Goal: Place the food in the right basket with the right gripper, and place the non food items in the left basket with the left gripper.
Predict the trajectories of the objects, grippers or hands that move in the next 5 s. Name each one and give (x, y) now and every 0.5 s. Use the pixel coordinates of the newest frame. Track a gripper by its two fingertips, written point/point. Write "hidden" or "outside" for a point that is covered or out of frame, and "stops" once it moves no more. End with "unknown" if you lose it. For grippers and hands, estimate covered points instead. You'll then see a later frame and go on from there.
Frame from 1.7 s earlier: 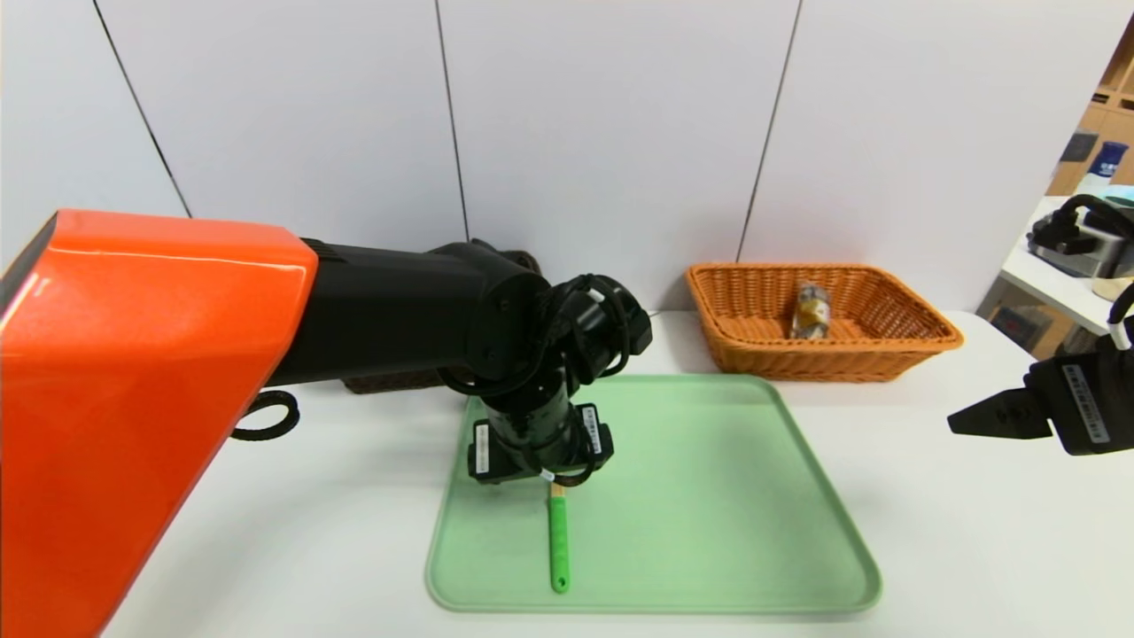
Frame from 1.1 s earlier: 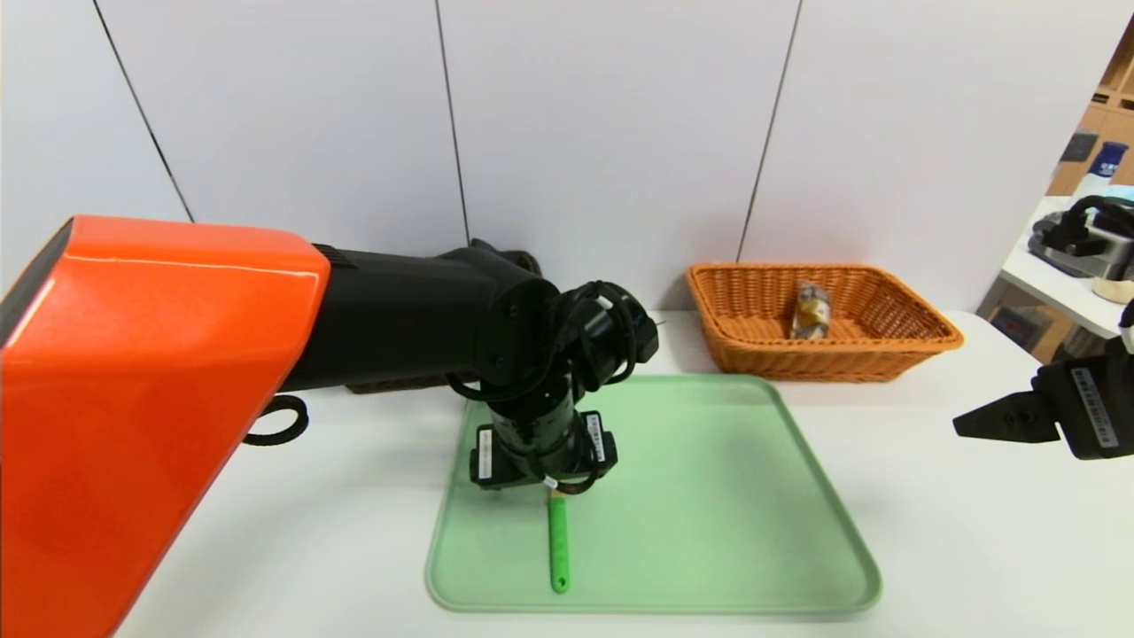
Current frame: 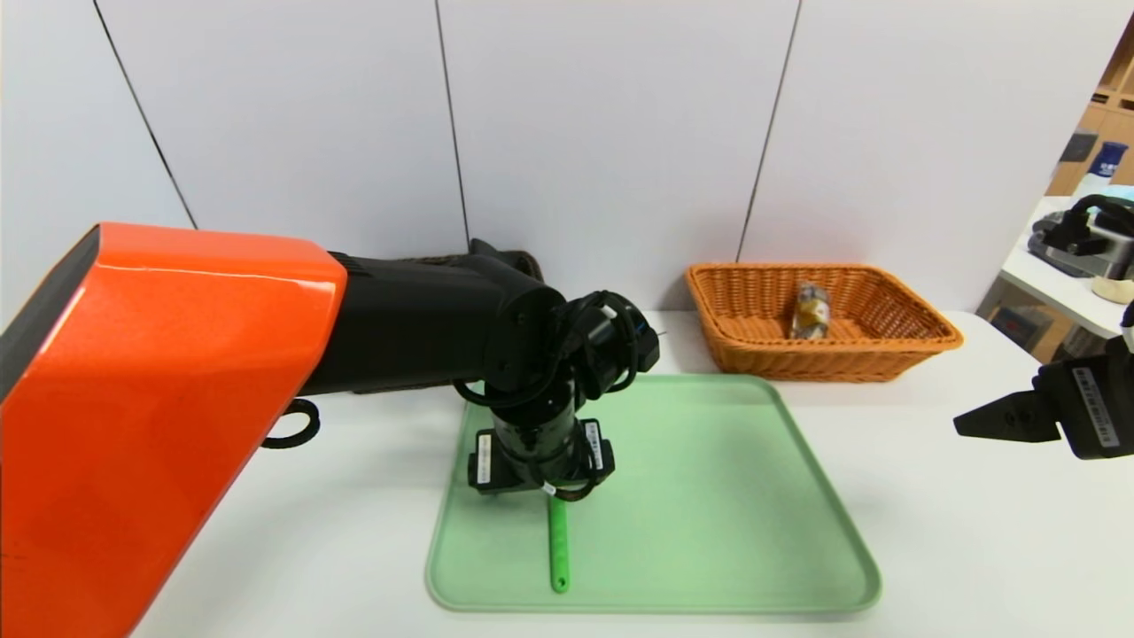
green-handled brush: (558, 521) (558, 521) (558, 520) (557, 513) (555, 500) (546, 453) (537, 405) (501, 345) (412, 301) (393, 307) (386, 310)
robot's left gripper: (507, 481)/(599, 472) (508, 482)/(600, 474) (531, 478)/(584, 473) (557, 474)/(560, 474) (563, 459)/(566, 459) (587, 465)/(591, 465) (622, 426)/(627, 425) (515, 294)/(519, 292) (403, 253)/(406, 251) (386, 284)/(389, 282) (377, 285)/(380, 283)
robot's right gripper: (988, 408)/(1126, 388) (988, 407)/(1126, 387) (987, 407)/(1126, 387) (988, 407)/(1126, 387) (994, 414)/(1132, 393) (1001, 425)/outside (1006, 437)/outside (1013, 439)/outside (1022, 450)/outside (1024, 453)/outside (1015, 473)/outside

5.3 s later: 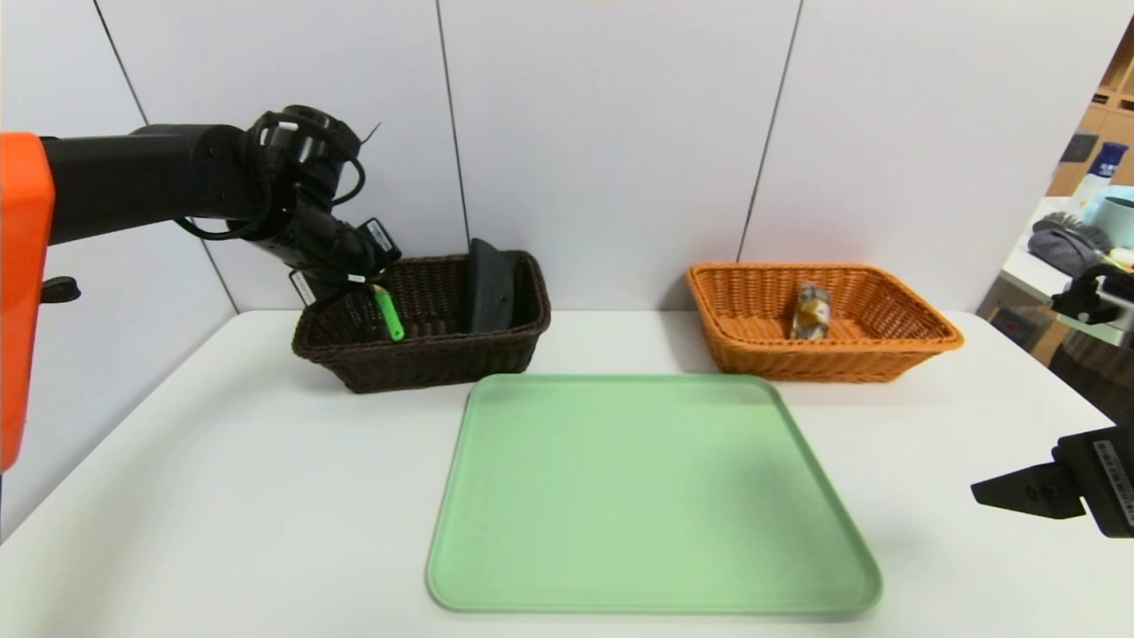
green-handled brush: (385, 305) (398, 328) (410, 337) stops
robot's left gripper: (376, 278)/(379, 276) (367, 285)/(387, 272) (353, 295)/(401, 263) (330, 250)/(405, 224) (286, 176)/(379, 192) (232, 230)/(342, 254) outside/(157, 306) outside outside outside outside
robot's right gripper: (1007, 476)/outside (983, 455)/(1116, 431) (983, 456)/(1117, 431) (994, 455)/(1127, 427) (1008, 433)/outside (1017, 403)/outside (1106, 411)/outside outside outside stops

